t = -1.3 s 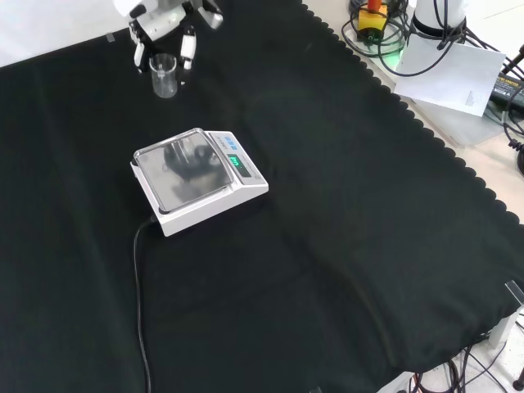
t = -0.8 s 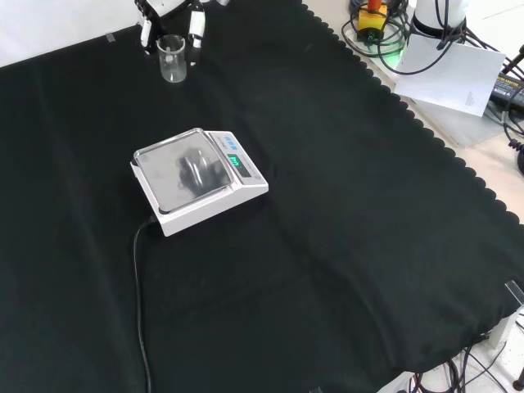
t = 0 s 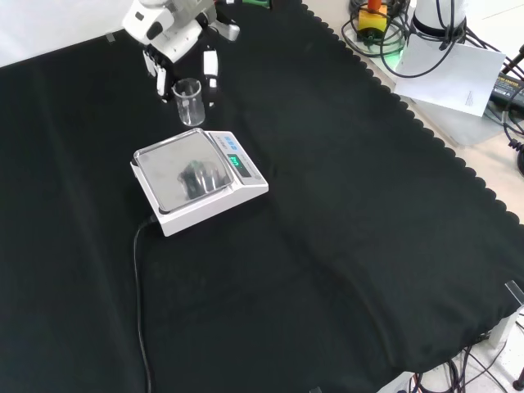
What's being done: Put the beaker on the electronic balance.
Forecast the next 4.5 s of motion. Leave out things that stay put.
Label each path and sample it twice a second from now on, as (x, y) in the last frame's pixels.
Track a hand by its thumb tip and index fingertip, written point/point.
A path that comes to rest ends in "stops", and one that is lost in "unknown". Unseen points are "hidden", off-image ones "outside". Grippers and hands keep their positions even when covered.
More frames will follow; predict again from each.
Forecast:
clear glass beaker: (189, 102) (188, 121) (187, 138) (185, 145) (182, 146) (178, 144) stops
white robot hand: (211, 105)/(167, 102) (209, 121)/(167, 123) (207, 136)/(168, 142) (203, 144)/(166, 149) (200, 148)/(163, 152) (197, 147)/(159, 150) (197, 146)/(144, 153) (201, 136)/(131, 142) (209, 113)/(129, 112) (221, 69)/(144, 64)

